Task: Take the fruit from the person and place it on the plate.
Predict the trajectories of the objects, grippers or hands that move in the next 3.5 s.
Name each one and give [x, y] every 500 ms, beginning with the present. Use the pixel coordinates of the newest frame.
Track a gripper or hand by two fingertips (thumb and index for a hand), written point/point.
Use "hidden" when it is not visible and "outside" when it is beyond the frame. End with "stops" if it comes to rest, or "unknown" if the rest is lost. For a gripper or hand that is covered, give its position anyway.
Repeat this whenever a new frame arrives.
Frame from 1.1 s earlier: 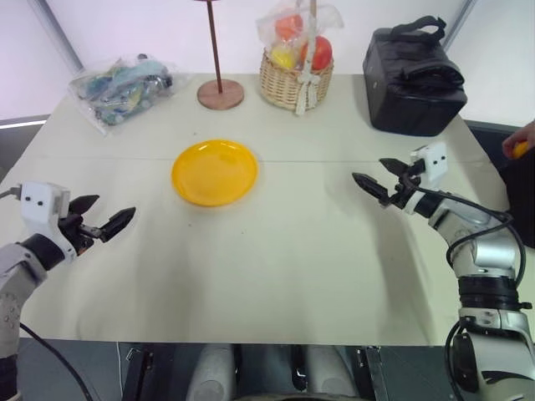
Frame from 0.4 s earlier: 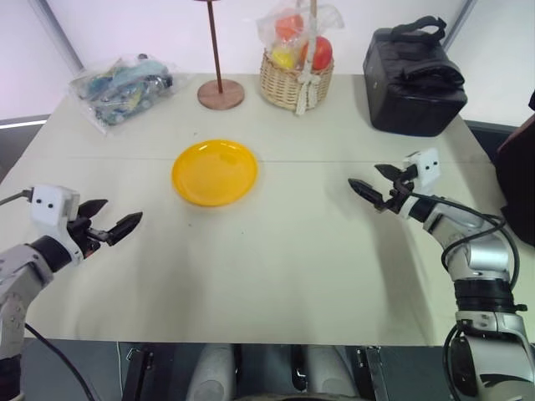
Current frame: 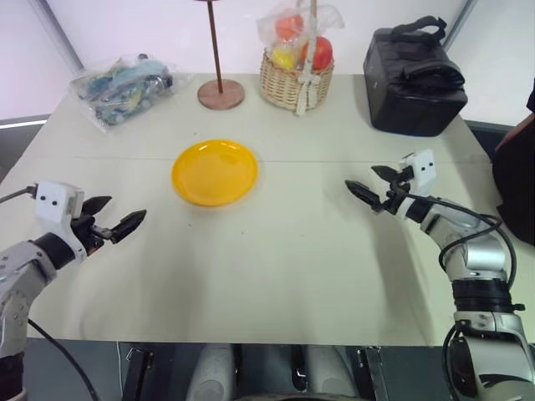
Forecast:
orange fruit: hidden [521, 108] [221, 74] [191, 102] [188, 101] [180, 105] [188, 135] [196, 166]
left gripper: [112, 197]/[146, 210] [113, 194]/[147, 207] [113, 190]/[148, 205] [108, 173]/[145, 188] [108, 115]/[149, 132] [157, 93]/[193, 112] [172, 128]/[203, 143] [187, 162]/[213, 173]
right gripper: [344, 180]/[370, 167] [344, 180]/[369, 165] [344, 180]/[369, 166] [336, 173]/[359, 157] [329, 149]/[349, 128] [324, 153]/[345, 133] [324, 161]/[345, 142] [324, 170]/[345, 151]
human hand: outside [502, 119]/[491, 103] [218, 61]/[224, 75] [189, 90]/[200, 105] [186, 88]/[198, 104] [204, 90]/[219, 108] [345, 120]/[356, 131] [486, 150]/[493, 155]

